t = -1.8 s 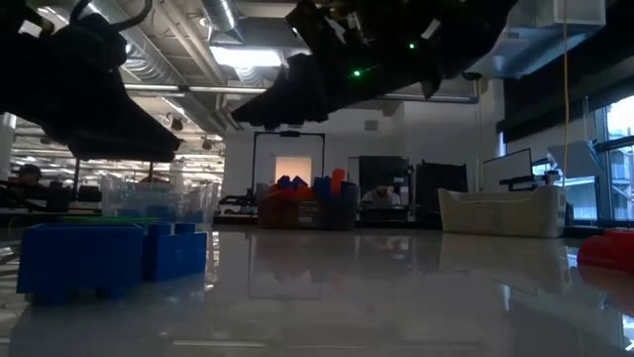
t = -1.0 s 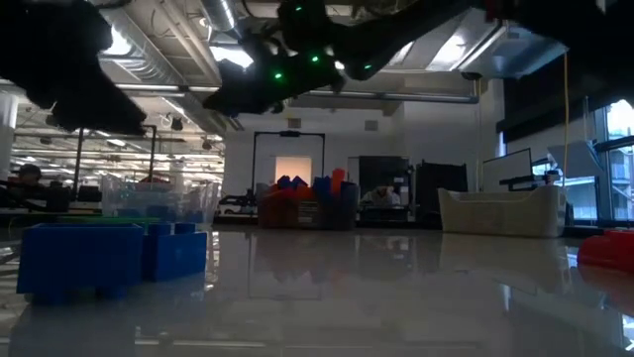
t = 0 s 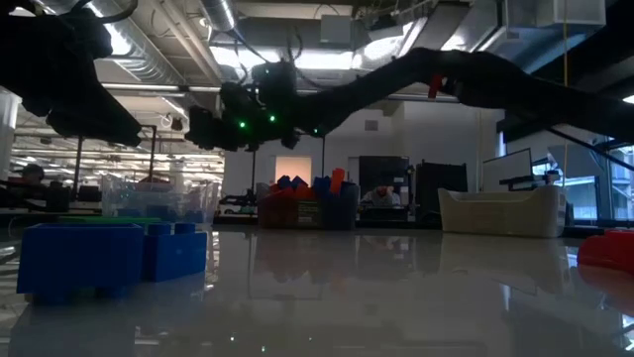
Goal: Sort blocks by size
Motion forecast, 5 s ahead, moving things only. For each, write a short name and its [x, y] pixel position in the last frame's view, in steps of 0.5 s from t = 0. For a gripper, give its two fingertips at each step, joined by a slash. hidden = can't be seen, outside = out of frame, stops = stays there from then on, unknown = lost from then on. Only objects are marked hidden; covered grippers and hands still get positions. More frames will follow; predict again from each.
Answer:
small blue block: [170, 252] [170, 252] [170, 252] [170, 252] [170, 252] [170, 252] [170, 252] [170, 252] [170, 252] [181, 250] [225, 243]
robot's left gripper: [142, 140]/[141, 130] [143, 139]/[144, 129] [144, 138]/[144, 128] [144, 139]/[144, 128] [143, 140]/[143, 132] [158, 108]/[151, 91] [185, 65]/[169, 39] [220, 42]/[198, 2] [210, 176]/[174, 164] [222, 227]/[187, 228] [261, 210]/[255, 209]
robot's right gripper: [193, 131]/[203, 134] [195, 135]/[205, 138] [195, 136]/[209, 139] [188, 112]/[204, 117] [233, 37]/[244, 42] [299, 29]/[306, 31] [368, 29]/[369, 29] [428, 27]/[419, 45] [423, 98]/[410, 115] [402, 125]/[396, 133] [403, 127]/[396, 134]

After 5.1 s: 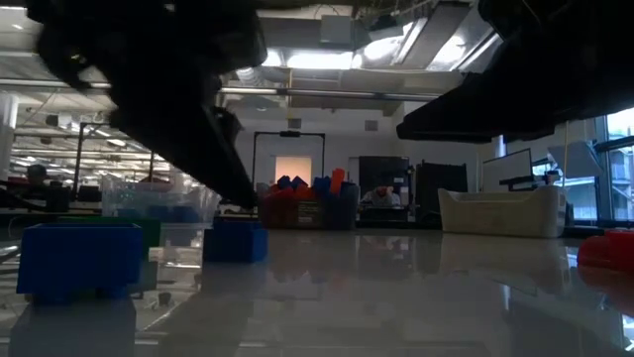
small blue block: [235, 242] [245, 242] [255, 241] [262, 240] [262, 180] [244, 130] [212, 137] [193, 148] [187, 201] [186, 213] [186, 213]
robot's left gripper: [254, 206]/[243, 202] [260, 224]/[246, 231] [268, 221]/[258, 224] [279, 252]/[269, 262] [284, 211]/[279, 212] [246, 118]/[252, 119] [213, 139]/[222, 144] [189, 151]/[200, 156] [183, 150]/[198, 159] [216, 151]/[225, 156] [128, 159]/[120, 156]
robot's right gripper: [403, 127]/[396, 134] [403, 127]/[396, 134] [403, 127]/[397, 135] [403, 128]/[397, 135] [404, 129]/[397, 136] [404, 130]/[397, 137] [405, 134]/[398, 140] stops

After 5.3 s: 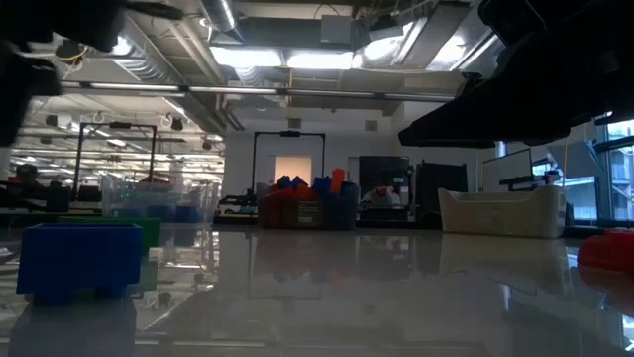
dark blue block: hidden hidden hidden hidden hidden hidden hidden hidden [125, 62] [169, 87] [195, 128]
robot's left gripper: [14, 146]/outside outside outside outside outside outside outside outside outside [200, 80]/[202, 80] [191, 138]/[195, 142]

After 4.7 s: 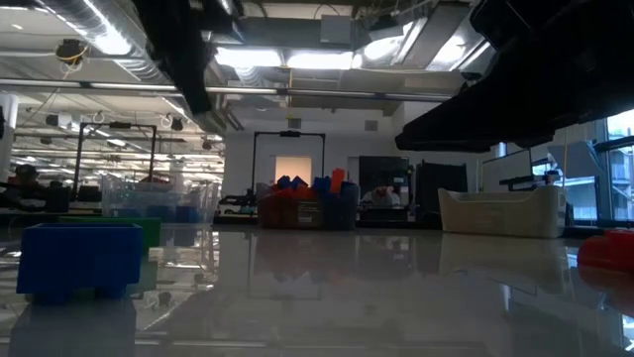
blue studded block: [81, 262] [81, 262] [81, 262] [81, 262] [81, 262] [81, 262] [81, 262] [85, 262] [94, 262] [137, 212] [210, 109]
dark blue block: [199, 104] [192, 144] [188, 158] [193, 204] [194, 215] [194, 215] [194, 215] [194, 215] [194, 215] hidden [194, 215]
robot's left gripper: [201, 105]/[204, 108] [189, 150]/[194, 154] [189, 151]/[196, 155] [196, 138]/[207, 146] [220, 115]/[222, 115] [215, 84]/[195, 70] [174, 150]/[93, 123] [162, 201]/[53, 194] [163, 258]/[44, 274] [152, 261]/[88, 270] [253, 77]/[239, 63]

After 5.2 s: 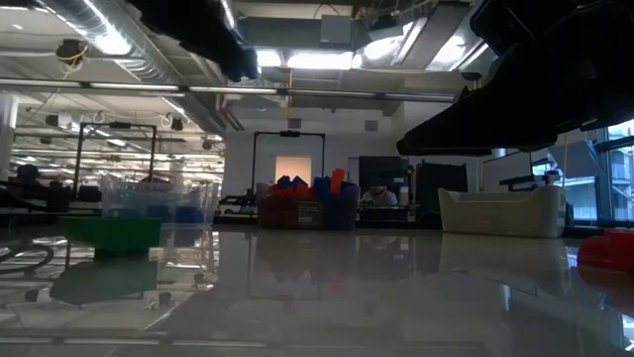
blue studded block: [241, 64] [218, 116] [190, 150] [170, 190] [162, 212] [157, 212] stops
robot's left gripper: [252, 72]/[248, 67] [223, 114]/[227, 119] [183, 154]/[190, 161] [171, 158]/[182, 166] [194, 150]/[205, 158] [161, 140]/[158, 141] [51, 135]/[30, 128] outside outside outside outside

